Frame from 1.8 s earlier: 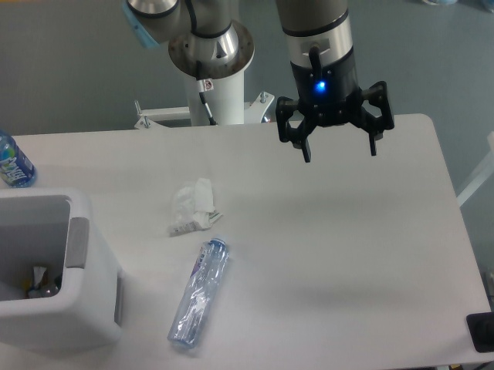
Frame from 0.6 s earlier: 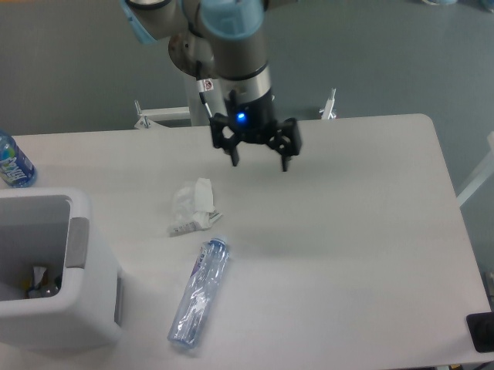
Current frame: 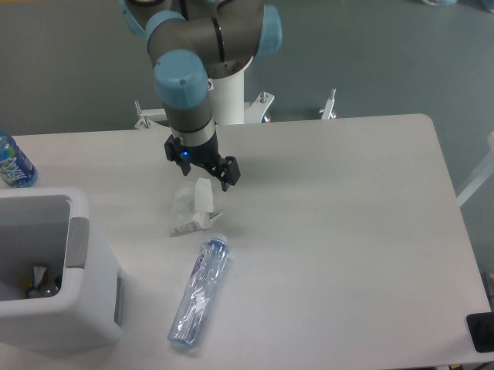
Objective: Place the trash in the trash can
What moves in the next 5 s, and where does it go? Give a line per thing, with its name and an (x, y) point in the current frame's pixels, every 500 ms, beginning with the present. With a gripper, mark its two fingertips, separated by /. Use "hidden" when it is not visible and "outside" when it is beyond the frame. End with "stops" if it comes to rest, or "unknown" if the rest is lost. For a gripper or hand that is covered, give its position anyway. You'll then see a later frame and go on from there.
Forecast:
crumpled white plastic wrapper: (194, 208) (194, 208) (195, 208) (195, 207) (194, 198) (186, 197) (168, 217) (57, 232) (38, 256) (43, 272) (43, 274)
gripper: (225, 186)/(189, 172) (217, 194)/(182, 178) (221, 197)/(189, 181) (210, 192)/(210, 192) (215, 177)/(215, 177) (210, 170)/(210, 170) (207, 180)/(207, 180) (80, 200)/(80, 200) (45, 218)/(2, 202) (63, 221)/outside (226, 244)/(160, 238)

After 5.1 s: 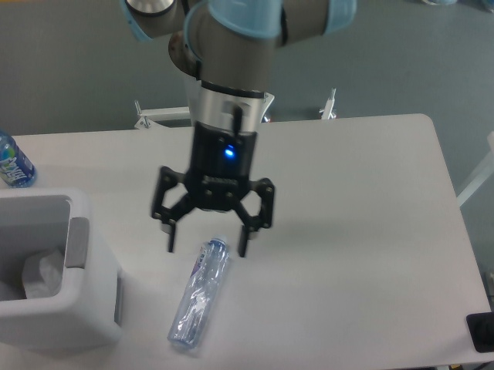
gripper: (244, 251)/(180, 247) (279, 279)/(217, 278) (284, 311)/(229, 310) (250, 323)/(203, 312) (232, 330)/(187, 318) (211, 337)/(169, 323) (206, 342)/(165, 327) (205, 340)/(165, 325) (203, 340)/(169, 328) (203, 339)/(174, 329) (203, 338)/(179, 330)

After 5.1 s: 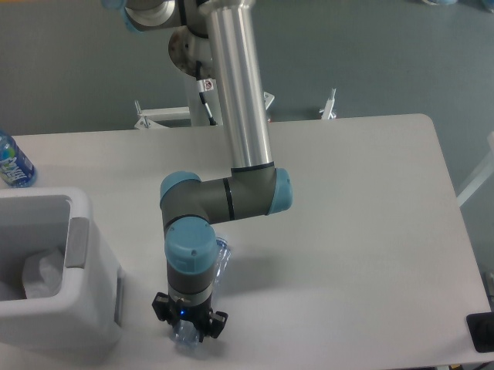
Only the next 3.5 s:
clear empty plastic bottle: (201, 291) (203, 297) (181, 310) (109, 286) (36, 251) (30, 274) (44, 291) (44, 291)
gripper: (203, 338)/(179, 330) (215, 348)/(184, 343) (209, 361)/(168, 364) (132, 330)/(79, 331) (10, 312)/outside outside (69, 291)/outside (295, 264)/(223, 284)

